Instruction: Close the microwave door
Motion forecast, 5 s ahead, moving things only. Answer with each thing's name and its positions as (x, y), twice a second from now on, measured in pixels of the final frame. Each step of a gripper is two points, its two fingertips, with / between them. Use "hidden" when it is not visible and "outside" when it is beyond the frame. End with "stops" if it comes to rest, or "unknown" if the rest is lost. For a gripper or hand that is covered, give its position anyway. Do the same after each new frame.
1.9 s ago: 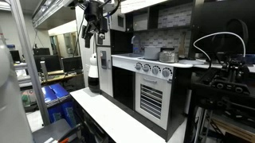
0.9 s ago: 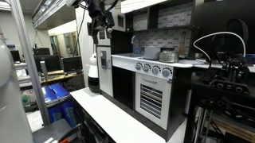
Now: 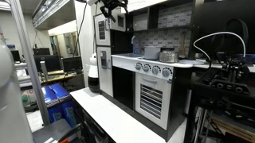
gripper: (128, 13)/(116, 21) (121, 10)/(109, 16) (106, 13)/(93, 16) (101, 15)/(86, 15) (100, 15)/(86, 15) (100, 14)/(85, 15) (101, 13)/(88, 14) (101, 14)/(89, 14) (105, 17)/(94, 18) (110, 16)/(99, 20) (116, 16)/(105, 22)

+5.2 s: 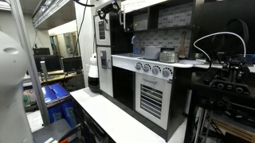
toy microwave door: (124, 19) (127, 19) (129, 19) (129, 19) (129, 19) (129, 19) (129, 19) (129, 19) (131, 19) stops
gripper: (118, 16)/(108, 22) (127, 16)/(117, 23) (133, 13)/(122, 21) (129, 15)/(118, 23) (113, 16)/(101, 21) (115, 15)/(105, 21) (121, 22)/(111, 28) (125, 24)/(118, 31) (133, 23)/(126, 31) (133, 22)/(128, 30) (125, 20)/(120, 29)

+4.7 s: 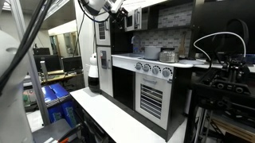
gripper: (129, 20)/(124, 29) (123, 20)/(118, 29) (123, 20)/(119, 29) (125, 15)/(120, 24) (130, 15)/(125, 24) (135, 17)/(130, 26) (139, 19)/(135, 28) (141, 19)/(137, 28) (140, 19)/(136, 28) (126, 19)/(122, 27) (117, 19)/(110, 26)

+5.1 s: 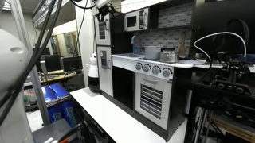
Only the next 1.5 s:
gripper: (114, 18)/(106, 25) (104, 21)/(93, 25) (95, 23)/(83, 27) (97, 25)/(85, 29)

